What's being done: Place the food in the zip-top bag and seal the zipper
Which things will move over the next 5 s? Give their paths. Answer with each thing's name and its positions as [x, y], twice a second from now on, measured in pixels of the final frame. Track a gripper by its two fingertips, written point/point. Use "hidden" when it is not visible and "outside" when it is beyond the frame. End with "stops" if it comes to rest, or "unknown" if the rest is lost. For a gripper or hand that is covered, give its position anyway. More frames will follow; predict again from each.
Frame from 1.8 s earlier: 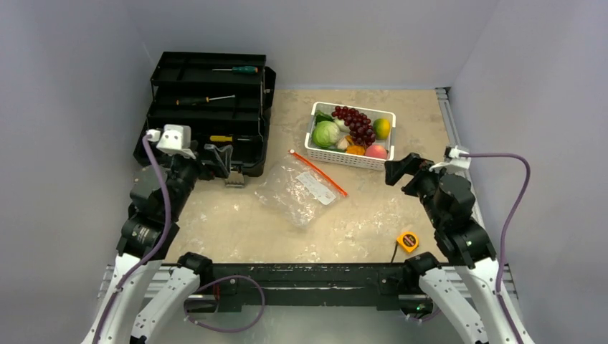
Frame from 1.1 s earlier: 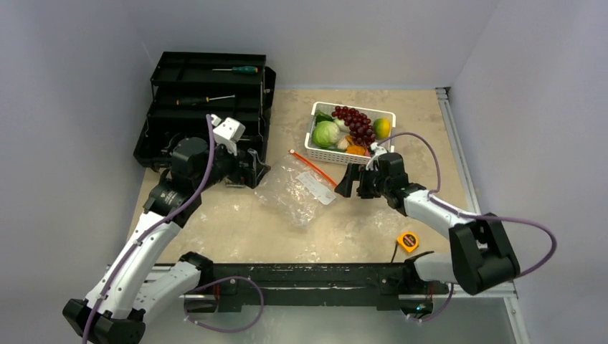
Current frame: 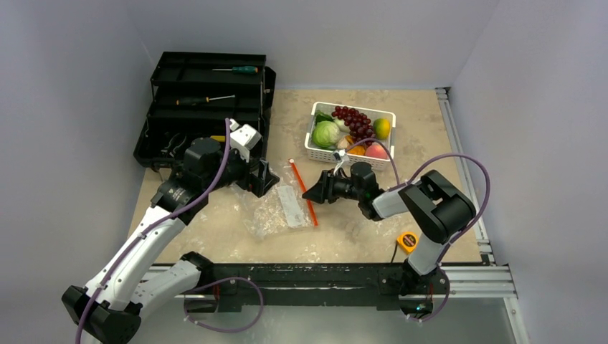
clear zip-top bag with orange zipper: [275, 201] [273, 203] [273, 204] [273, 204] [271, 205] [264, 208] [261, 209] [253, 216] [243, 226] [246, 222] [249, 225]
robot's left gripper: [257, 161]/[278, 177] [257, 161]/[279, 177] [258, 162]/[279, 179] [258, 162]/[279, 179] [258, 162]/[279, 179] [258, 162]/[279, 179] [263, 166]/[284, 184] [242, 196]/[258, 197] [250, 208]/[265, 205] [252, 200]/[263, 199] [256, 202]/[256, 202]
robot's right gripper: [303, 197]/[307, 195] [298, 195]/[302, 195] [291, 188]/[297, 188] [289, 190]/[298, 188] [291, 187]/[298, 186] [289, 195]/[292, 194] [288, 200]/[288, 200] [274, 216]/[274, 216] [261, 224]/[261, 224] [257, 214]/[257, 214] [254, 220]/[258, 216]

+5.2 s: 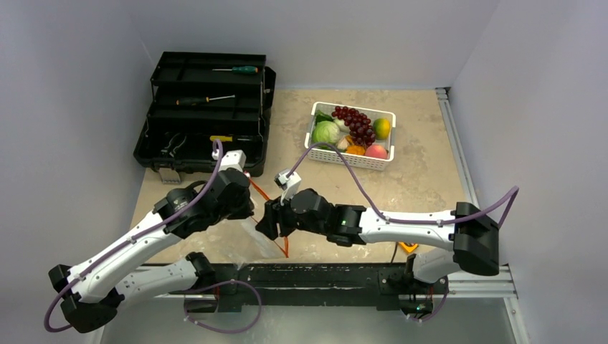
clear zip-top bag with orange zipper: [250, 227] [250, 229] [252, 229] [252, 225] [254, 216] [252, 222] stops
robot's left gripper: [252, 205]/[252, 205] [253, 208]/[253, 208] [254, 209]/[255, 209] [254, 216]/[254, 216] [246, 213]/[246, 213] [252, 214]/[252, 214] [252, 216]/[252, 216] [254, 216]/[254, 216] stops
robot's right gripper: [257, 227]/[267, 220] [261, 215]/[277, 204] [269, 212]/[269, 212] [267, 207]/[267, 207] [282, 199]/[282, 199] [274, 207]/[285, 199] [303, 157]/[327, 152] [319, 130]/[345, 129] [314, 135]/[338, 133] [316, 134]/[339, 130] [314, 131]/[338, 127]

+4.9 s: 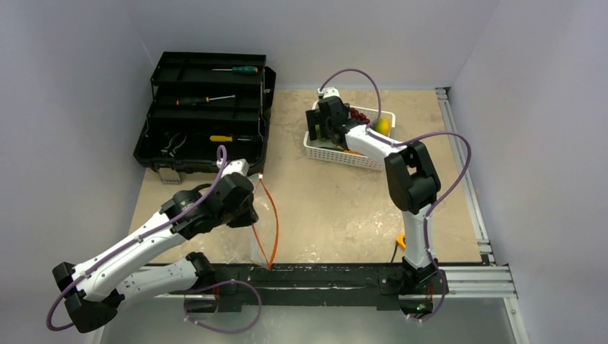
clear zip-top bag with orange zipper: [249, 225] [249, 225] [250, 225] [255, 222] [256, 221] [255, 221] [256, 222] [258, 222] [259, 222] [260, 220] [265, 219]
green cabbage: [324, 131] hidden [330, 132] [321, 133] [287, 197] [280, 207] [282, 214] [277, 219] [278, 223] [278, 222] hidden
robot's left gripper: [257, 216]/[257, 216] [257, 216]/[257, 216] [259, 216]/[259, 216] [262, 214]/[262, 214] [265, 212]/[265, 212] [261, 214]/[261, 214] [265, 211]/[265, 211] [262, 217]/[262, 217] [266, 215]/[266, 215] [269, 213]/[269, 213] [277, 216]/[277, 216]
robot's right gripper: [314, 131]/[338, 127] [322, 132]/[332, 130] [330, 133]/[331, 133] [322, 136]/[326, 135] [295, 201]/[296, 197] [285, 211]/[287, 206] [290, 218]/[293, 213] [280, 228]/[283, 221] [282, 228]/[285, 220] [278, 226]/[282, 219] [275, 223]/[280, 215]

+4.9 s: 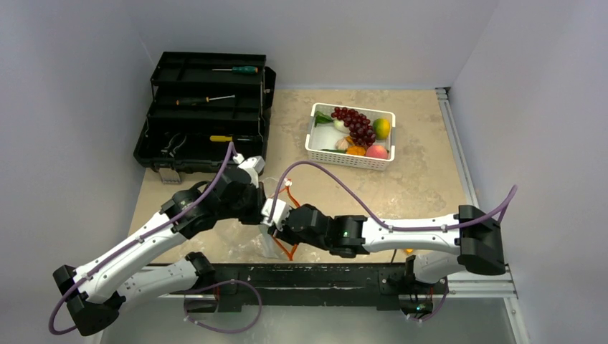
green cabbage: hidden [279, 203] [274, 224] [272, 228] stops
pale garlic bulb: [342, 144] [342, 144] [342, 144] [342, 144] hidden hidden hidden hidden hidden hidden [297, 199]
robot's left gripper: [275, 216]/[275, 216] [277, 212]/[277, 212] [268, 212]/[268, 212] stops
robot's right gripper: [276, 227]/[279, 219] [270, 222]/[280, 209] [273, 228]/[286, 202] [282, 199]/[304, 182] [314, 139]/[341, 139] [323, 135]/[345, 137] [328, 138]/[347, 139] [332, 139]/[345, 140] [335, 139]/[344, 139] [320, 132]/[329, 131] [297, 191]/[304, 186]

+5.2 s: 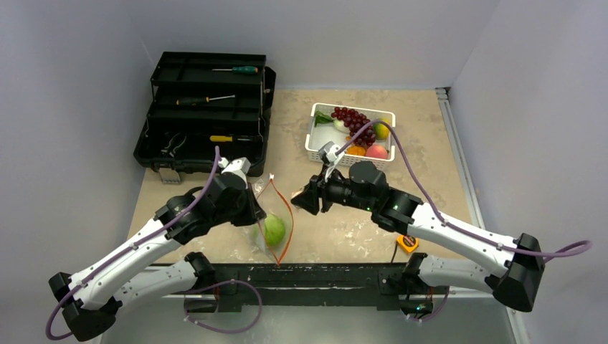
pale garlic bulb: [297, 199] [265, 224] hidden [274, 243] stops
bunch of dark red grapes: [356, 125] [356, 125] [356, 125] [356, 125] [356, 125] [356, 125] [356, 125] hidden hidden [350, 113] [330, 122]
robot's right gripper: [292, 200]/[298, 193] [260, 226]/[265, 217] [263, 212]/[271, 204] [260, 209]/[276, 195] [283, 182]/[302, 171] [340, 132]/[360, 134] [342, 131]/[362, 130] [348, 128]/[368, 124] [354, 129]/[365, 127] [357, 113]/[359, 113] [339, 122]/[341, 122]

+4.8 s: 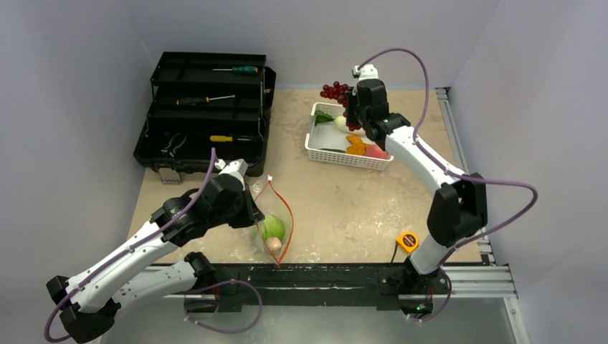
bunch of dark red grapes: [345, 103] [300, 162] [280, 210] [272, 208] [272, 205] [272, 201] [276, 207] [285, 216] [285, 218] [281, 221] [277, 223]
robot's right gripper: [349, 109]/[350, 109] [308, 165]/[309, 165] [287, 216]/[286, 215] [277, 217]/[277, 216] [267, 211]/[269, 207] [263, 211]/[273, 199] [272, 209]/[285, 194] [283, 205]/[297, 192] [288, 206]/[299, 196] [279, 200]/[283, 194] [264, 182]/[264, 182]

